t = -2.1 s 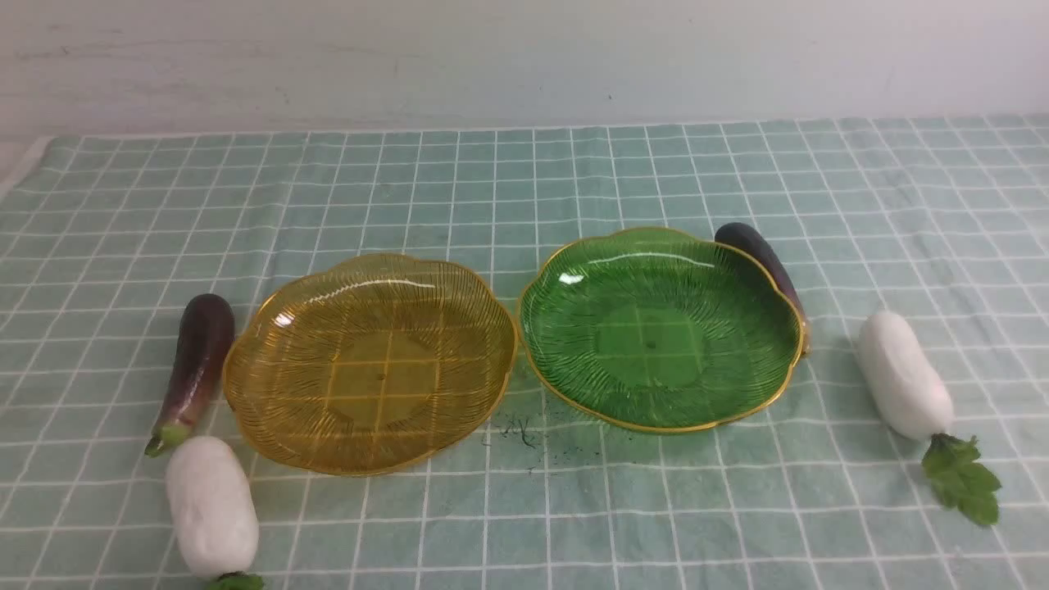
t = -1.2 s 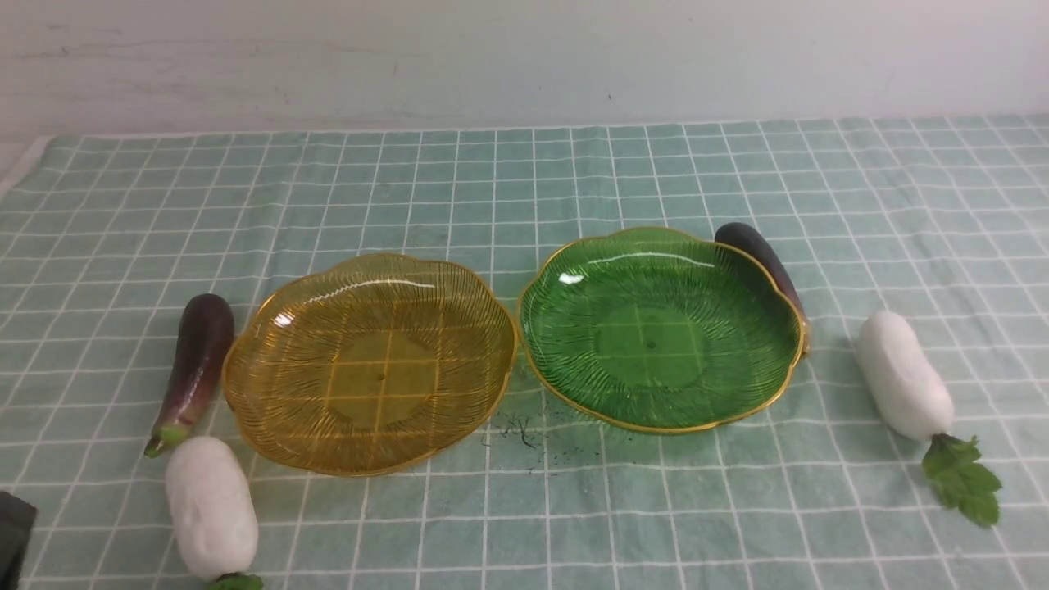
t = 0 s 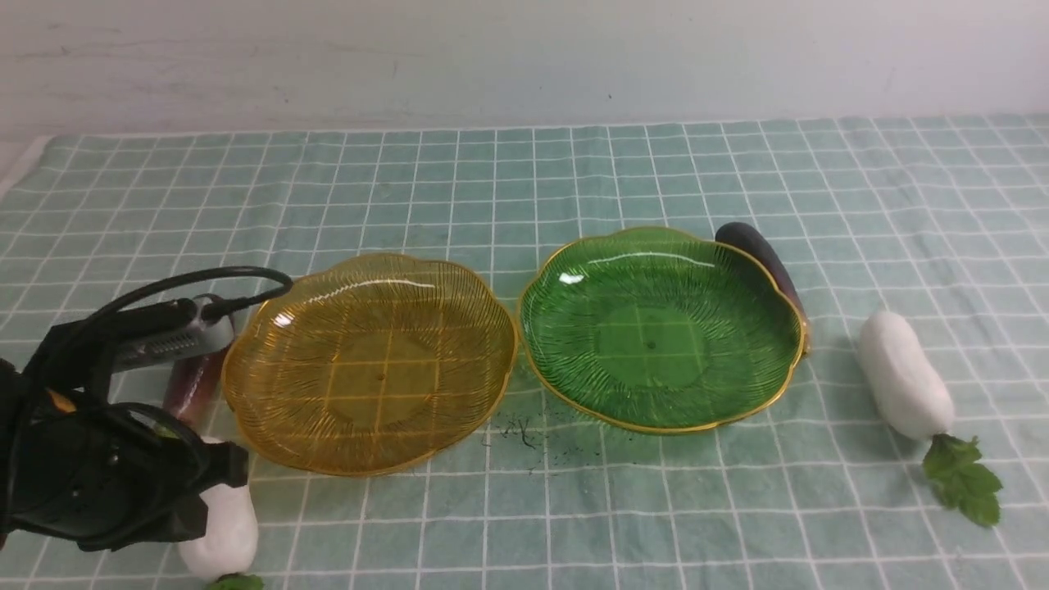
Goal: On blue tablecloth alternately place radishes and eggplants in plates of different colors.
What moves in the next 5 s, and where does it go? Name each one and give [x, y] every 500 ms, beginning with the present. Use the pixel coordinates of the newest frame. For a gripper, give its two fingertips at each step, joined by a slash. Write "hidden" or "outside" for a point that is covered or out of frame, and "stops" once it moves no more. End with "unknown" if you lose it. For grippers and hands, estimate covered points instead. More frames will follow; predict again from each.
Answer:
white radish with green leaves: [215, 516] [219, 516] [205, 538] [282, 325] [336, 325] [360, 355] [374, 374] [360, 374] stops
white radish with green leaves: [918, 398] [918, 398] [918, 398] [918, 398] [918, 398] [728, 284] [536, 256] [426, 319] [411, 337] [428, 339] [429, 339]
purple eggplant with green stem: [195, 369] [195, 369] [195, 369] [195, 369] [195, 369] [195, 369] [195, 369] [195, 369] [195, 369] [195, 369] [154, 276]
robot's left gripper: [196, 519]/[204, 517] [171, 512]/[265, 495] [182, 573]/[250, 561] [262, 356]/[328, 351] [321, 340]/[377, 338] [308, 298]/[335, 300] [106, 302]/[106, 302] [100, 329]/[101, 329] [119, 364]/[158, 358] [131, 419]/[197, 408] [140, 359]/[168, 355]
robot's right gripper: outside [1022, 385]/[1022, 385] [1007, 367]/[1007, 367] [976, 330]/[1003, 328] [865, 363]/[939, 363] [841, 203]/[897, 211] [419, 256]/[463, 265] [441, 245]/[495, 261] [694, 11]/[697, 11] outside outside

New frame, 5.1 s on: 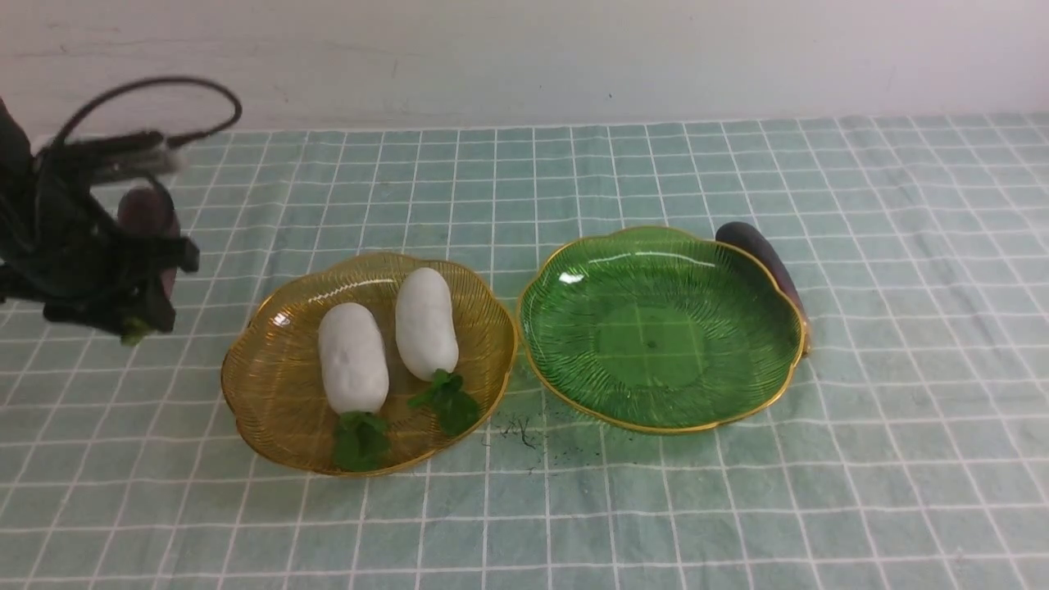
purple eggplant with green stem: [146, 257] [564, 220] [600, 266] [635, 312] [625, 318] [609, 317] [602, 317] stops
purple eggplant with tan stem: [765, 279] [765, 279] [765, 279] [765, 279] [767, 279] [758, 289] [732, 315] [705, 341] [690, 344] [680, 343] [680, 343]
robot's left gripper: [160, 296]/[188, 292] [556, 305]/[581, 304] [586, 377]/[627, 374] [585, 374]/[634, 369] [600, 294]/[601, 294] [581, 255]/[581, 255] [406, 227]/[406, 227] [254, 332]/[254, 332] [189, 353]/[189, 353] [185, 356]/[185, 356] [180, 337]/[180, 337]
robot's right gripper: outside [807, 159]/[835, 162] [736, 208]/[785, 220] [718, 222]/[764, 236] [722, 236]/[767, 248] [761, 217]/[793, 223] [749, 96]/[787, 106] [648, 281]/[694, 289] outside outside outside

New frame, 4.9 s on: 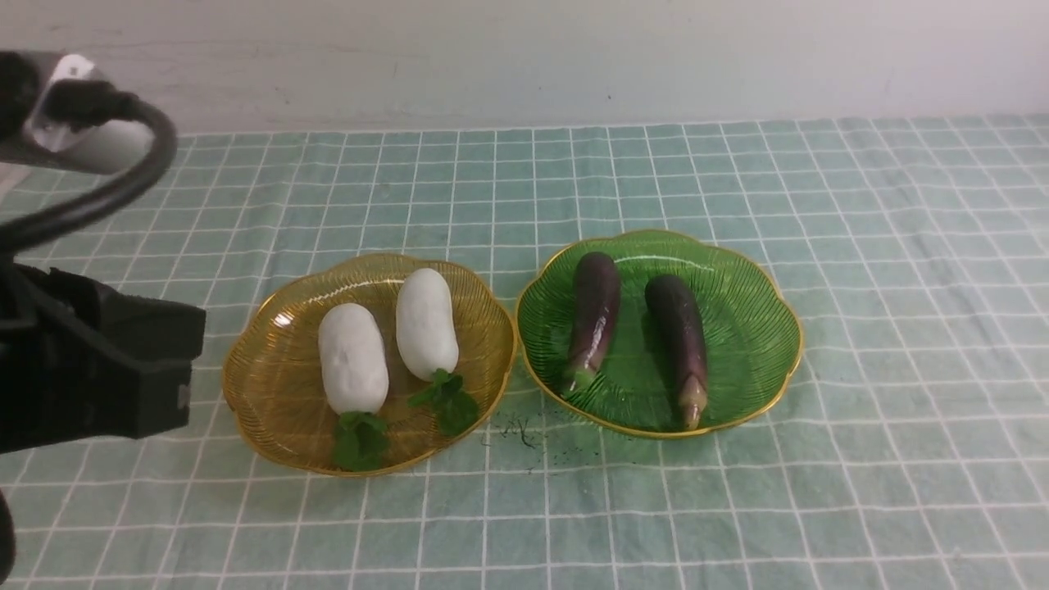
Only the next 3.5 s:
robot's left gripper: [198, 327]/[198, 327] [37, 455]/[37, 455] [28, 502]/[28, 502] [65, 582]/[65, 582] outside stops

